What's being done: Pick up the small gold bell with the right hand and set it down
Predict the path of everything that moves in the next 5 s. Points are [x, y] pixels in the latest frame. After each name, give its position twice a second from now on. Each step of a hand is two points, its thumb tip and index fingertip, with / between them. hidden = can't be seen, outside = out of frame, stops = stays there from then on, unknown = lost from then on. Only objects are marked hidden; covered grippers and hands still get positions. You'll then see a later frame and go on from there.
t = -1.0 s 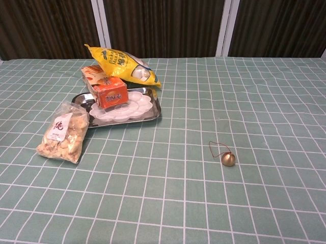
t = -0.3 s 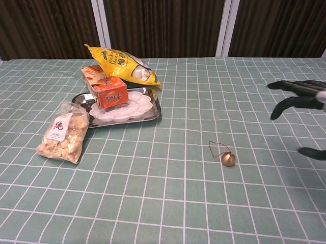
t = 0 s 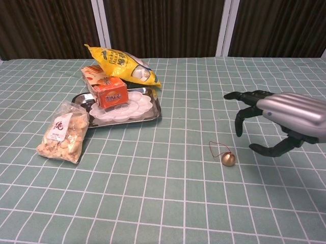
small gold bell with red string: [228, 159] [228, 159] [228, 159] [230, 161] [230, 162] [229, 157] [225, 146] [229, 133] [246, 132] [227, 143] [229, 155]
right robot hand: [251, 146]/[239, 135] [237, 150]/[230, 146] [235, 154]/[228, 151] [235, 156]/[228, 153] [234, 157]/[230, 154] [231, 151]/[228, 149] [225, 139]/[223, 137] [227, 126]/[226, 124] [242, 126]/[240, 124] [231, 138]/[229, 135] [228, 149]/[225, 147]

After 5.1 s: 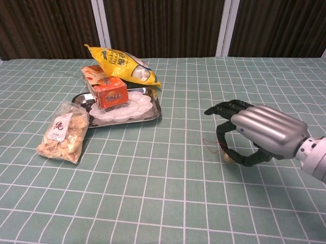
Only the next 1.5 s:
small gold bell with red string: [230, 156] [228, 162] stops
right robot hand: [228, 151]/[225, 149] [229, 158]/[223, 153] [255, 147]/[236, 124] [289, 127]/[261, 82]

